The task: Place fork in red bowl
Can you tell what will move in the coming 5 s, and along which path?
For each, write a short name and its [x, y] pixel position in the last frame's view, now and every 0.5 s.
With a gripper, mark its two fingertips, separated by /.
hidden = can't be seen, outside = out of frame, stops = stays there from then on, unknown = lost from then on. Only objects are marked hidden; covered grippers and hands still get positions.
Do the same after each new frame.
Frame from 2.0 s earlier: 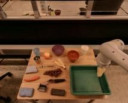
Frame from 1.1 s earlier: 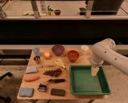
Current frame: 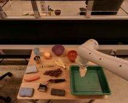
robot's right gripper: [82, 75]/[76, 61] [76, 76]/[70, 63] [69, 77]/[63, 64] [65, 77]/[59, 64] [58, 77]/[53, 64] [54, 77]/[50, 64] [53, 77]/[49, 65] [51, 76]/[47, 63] [50, 72]/[47, 60] [50, 72]/[46, 60] [47, 69]/[44, 57]

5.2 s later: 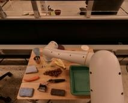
robot's right gripper: [47, 69]/[44, 57] [46, 70]/[42, 59] [45, 71]/[41, 59] [46, 70]/[43, 58] [47, 69]/[44, 58] [48, 69]/[44, 58] [48, 68]/[43, 58] [47, 68]/[44, 58] [46, 69]/[44, 59] [45, 69]/[43, 60] [45, 69]/[44, 61]

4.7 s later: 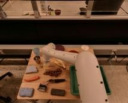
metal fork: [47, 66] [47, 66] [47, 67] [47, 67] [47, 67] [47, 67] [47, 64] [47, 63] [46, 63] stops
robot's right gripper: [45, 69]/[44, 61] [45, 69]/[44, 62] [46, 68]/[45, 63] [46, 67]/[46, 65] [46, 66]/[46, 66] [46, 66]/[46, 66] [46, 64]/[46, 63] [44, 61]/[44, 60] [45, 61]/[44, 59] [44, 61]/[44, 58] [43, 61]/[43, 59]

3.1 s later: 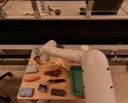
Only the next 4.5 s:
metal fork: [47, 63] [46, 63] [46, 63] [46, 63] [45, 62] [45, 62] [45, 62] [44, 61] stops
robot's right gripper: [45, 63]/[45, 62] [44, 60]/[44, 60] [45, 61]/[44, 59] [44, 61]/[44, 58] [43, 61]/[43, 59] [43, 62]/[42, 59] [43, 62]/[43, 60] [43, 62]/[43, 60] [42, 63]/[41, 59] [41, 61]/[41, 60]

